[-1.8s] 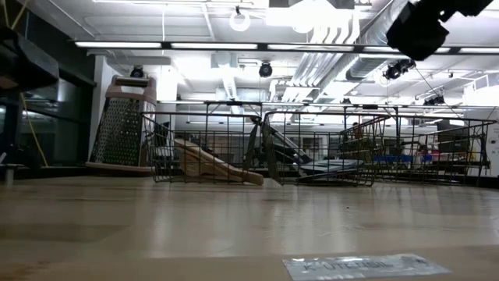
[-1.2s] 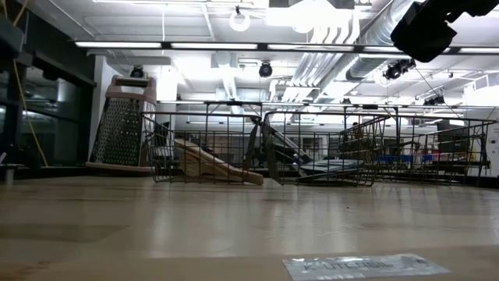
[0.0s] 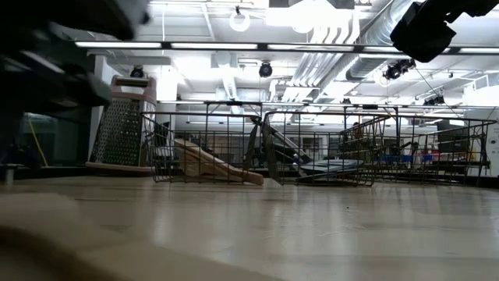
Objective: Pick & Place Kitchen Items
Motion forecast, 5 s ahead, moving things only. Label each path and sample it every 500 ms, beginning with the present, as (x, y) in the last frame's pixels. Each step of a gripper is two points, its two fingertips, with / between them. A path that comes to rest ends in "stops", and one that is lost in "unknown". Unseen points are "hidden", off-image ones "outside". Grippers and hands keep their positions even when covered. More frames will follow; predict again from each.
wooden spatula: (90, 248) (171, 239) (253, 230) (285, 226) (285, 226) (285, 226) (255, 220) (217, 213) (191, 206) (208, 203) (216, 201)
robot's left gripper: (1, 245)/(1, 245) (196, 210)/(196, 210) (230, 197)/(230, 197) (292, 132)/(292, 132) (330, 166)/(330, 166) (339, 190)/(339, 190) (293, 222)/(293, 222) (204, 248)/(204, 248) (177, 253)/(177, 253) (169, 208)/(169, 208) (137, 181)/(137, 181)

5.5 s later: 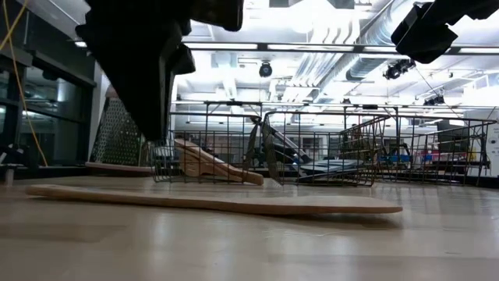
wooden spatula: (218, 201) (218, 201) (218, 201) (212, 201) (203, 200) (199, 200) (197, 200) (189, 197) (179, 184) (199, 151) (175, 220)
robot's left gripper: (159, 140)/(157, 140) (158, 166)/(138, 176) (140, 196)/(116, 208) (128, 217)/(106, 228) (118, 227)/(106, 233) (114, 228)/(103, 234) (114, 225)/(103, 231) (121, 211)/(111, 215) (110, 192)/(101, 195) (140, 151)/(133, 150) (202, 57)/(201, 57)
robot's right gripper: (424, 25)/(401, 52) (424, 25)/(401, 52) (424, 25)/(401, 52) (424, 25)/(401, 52) (425, 25)/(401, 51) (426, 27)/(402, 54) (425, 28)/(403, 54) (440, 21)/(413, 50) stops

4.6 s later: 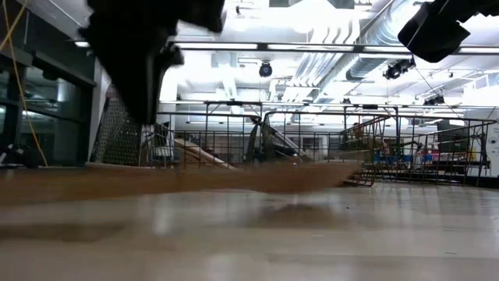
wooden spatula: (172, 181) (175, 229) (175, 229) (175, 229) (175, 229) (175, 229) (175, 229) (172, 224) (163, 213) (160, 208) (160, 208)
robot's left gripper: (149, 129)/(144, 128) (199, 54)/(198, 53) (190, 51)/(202, 24) (141, 120)/(173, 92) (160, 192)/(203, 183) (181, 193)/(227, 181) (196, 191)/(239, 183) (182, 236)/(216, 249) (132, 219)/(145, 241) (125, 219)/(122, 244) (132, 225)/(132, 247)
robot's right gripper: (440, 21)/(413, 50) (440, 22)/(413, 51) (463, 13)/(430, 46) (461, 12)/(428, 43) stops

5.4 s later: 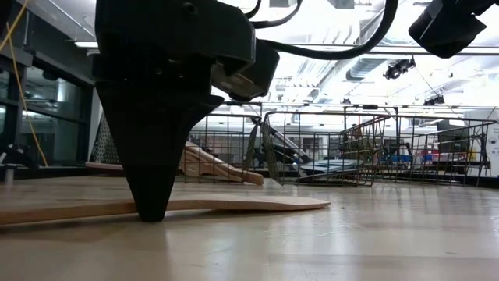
wooden spatula: (160, 208) (160, 207) (159, 205) (160, 205) (163, 205) (163, 192) (152, 132) (178, 75) (204, 19) (240, 44) (241, 78)
robot's left gripper: (133, 227)/(135, 249) (128, 238)/(128, 262) (101, 273)/outside (102, 274)/outside (113, 258)/(111, 270) (147, 201)/(147, 208) (160, 136)/(161, 141) (226, 50)/(231, 50) (223, 8)/(229, 8) (237, 45)/(243, 46) (242, 79)/(248, 79)

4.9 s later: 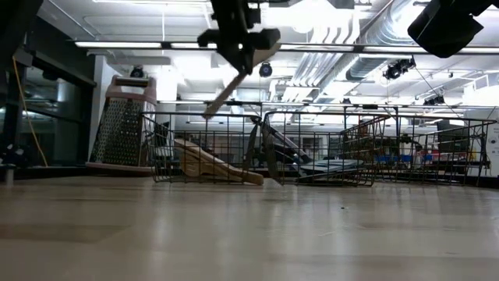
wooden spatula: (243, 74) (232, 95) (221, 109) (216, 122) (214, 136) (212, 146) (211, 153) (211, 158) stops
robot's left gripper: (242, 72)/(247, 73) (230, 94)/(236, 94) (219, 103)/(225, 102) (205, 114)/(212, 113) (203, 128)/(210, 126) (203, 133)/(211, 131) (200, 134)/(218, 131) (206, 107)/(224, 107) (160, 87)/(172, 95) (167, 90)/(178, 92) (198, 45)/(193, 24)
robot's right gripper: (453, 12)/(423, 43) (453, 12)/(423, 43) (449, 13)/(422, 44) (446, 13)/(420, 44) (445, 14)/(419, 44) (445, 14)/(419, 44) (445, 13)/(420, 44) (438, 19)/(413, 45) (404, 76)/(396, 78) (422, 62)/(408, 77) (399, 34)/(381, 53)

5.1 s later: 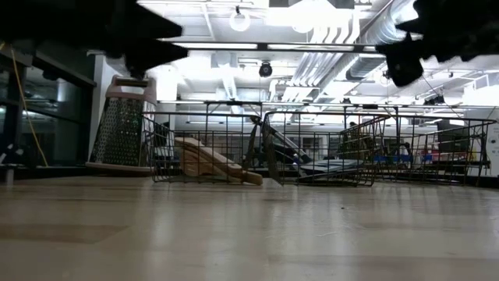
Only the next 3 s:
robot's left gripper: (190, 48)/(184, 27) (158, 52)/(146, 33) (152, 47)/(141, 28) (137, 59)/(125, 43) (125, 77)/(112, 64) (126, 93)/(113, 82) (125, 93)/(113, 82)
robot's right gripper: (394, 32)/(377, 51) (390, 47)/(375, 64) (398, 57)/(384, 73) (409, 52)/(393, 69) (415, 52)/(397, 70) (407, 60)/(392, 75) (406, 58)/(392, 74)

